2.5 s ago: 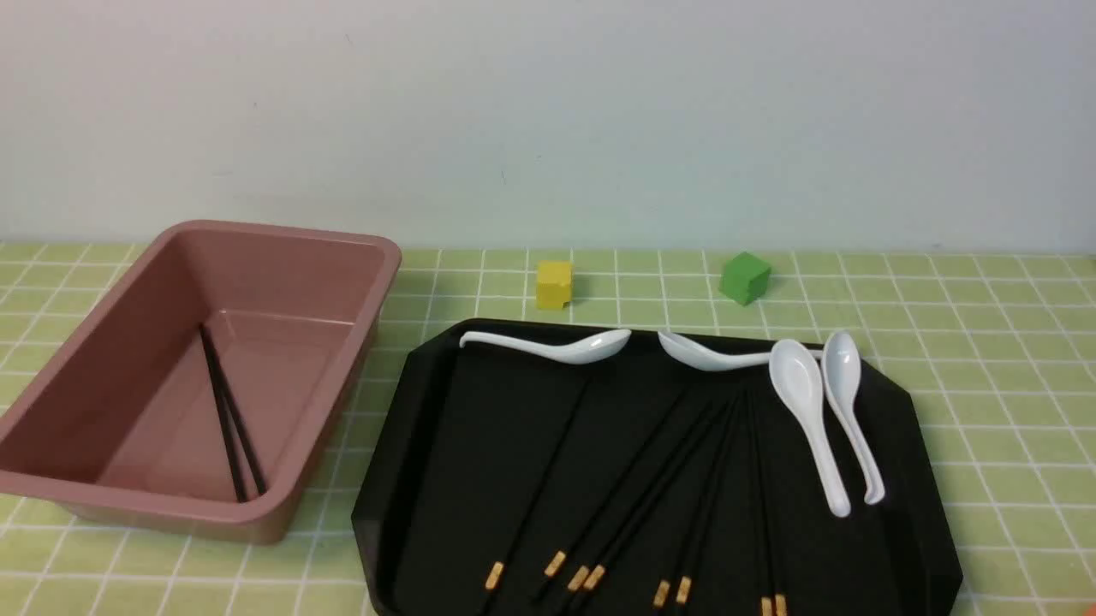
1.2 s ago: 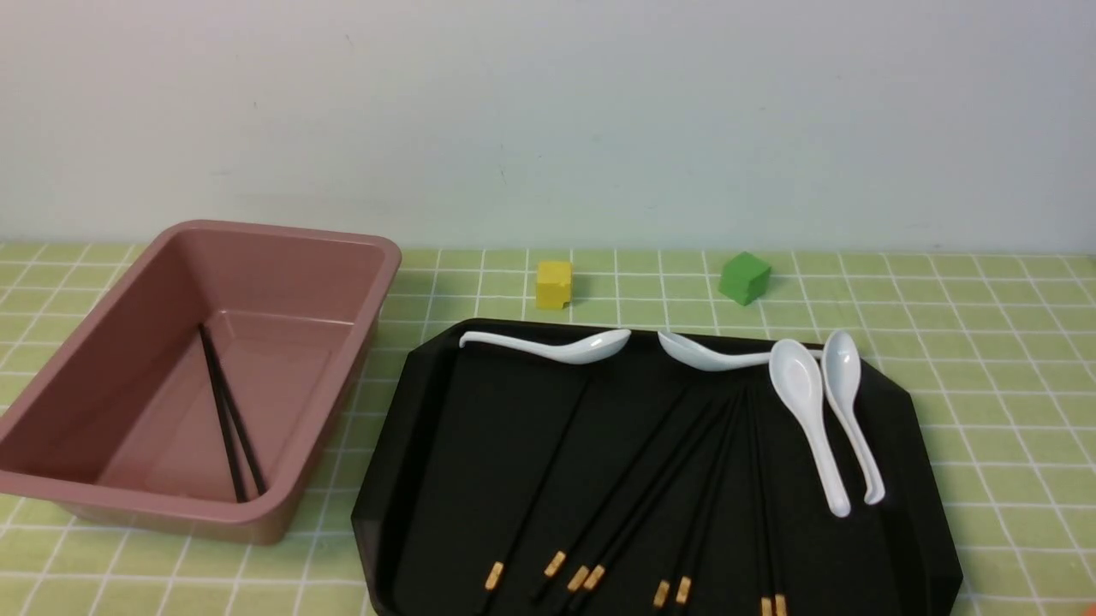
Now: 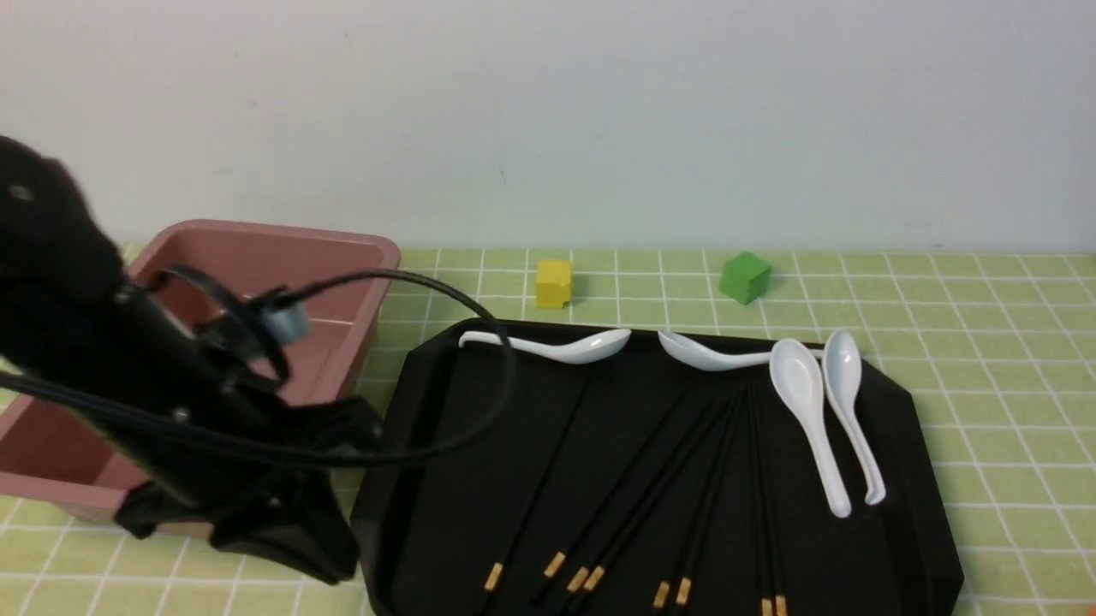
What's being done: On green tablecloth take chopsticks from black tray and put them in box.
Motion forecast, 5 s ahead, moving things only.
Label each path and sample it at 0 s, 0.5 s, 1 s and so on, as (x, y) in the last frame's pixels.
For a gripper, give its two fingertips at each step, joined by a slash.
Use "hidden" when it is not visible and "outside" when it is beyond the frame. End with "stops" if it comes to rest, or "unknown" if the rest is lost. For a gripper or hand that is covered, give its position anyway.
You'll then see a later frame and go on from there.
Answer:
black chopstick with gold band: (536, 489) (536, 489) (536, 489) (536, 489) (536, 489) (540, 491) (548, 498) (548, 500) (440, 464) (305, 420) (224, 397)
black chopstick with gold band: (610, 491) (610, 491) (610, 491) (610, 491) (610, 491) (581, 478) (566, 478) (562, 479) (453, 443) (316, 398) (231, 377)
robot's left gripper: (344, 565)/(344, 565) (470, 471)/(528, 478) (520, 469)/(599, 483) (541, 463)/(616, 482) (541, 480)/(614, 500) (547, 483)/(594, 497) (561, 489)/(578, 493) (550, 495)/(582, 503) (509, 358)/(526, 360) (183, 306)/(199, 299) (203, 370)/(237, 357)

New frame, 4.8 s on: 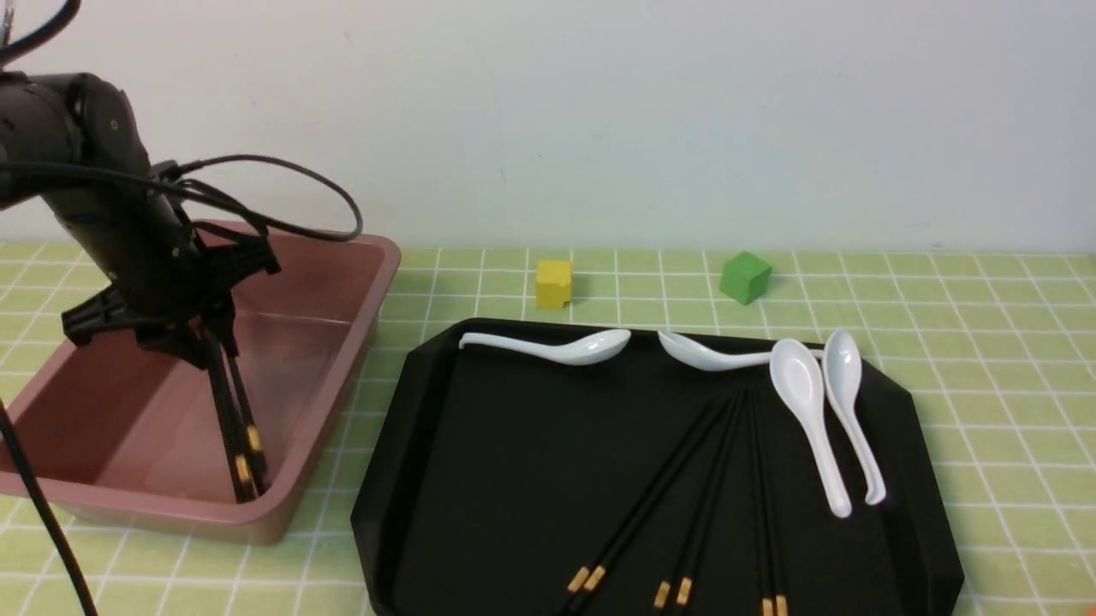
black chopstick with gold band: (224, 394) (222, 402) (220, 411) stops
black chopstick with gold band: (235, 371) (226, 386) (218, 400) (212, 409) stops
robot's left gripper: (207, 359)/(233, 348) (160, 266)/(160, 266) (38, 358)/(38, 358) (7, 435)/(7, 435) (7, 434)/(7, 434) outside outside outside outside outside outside

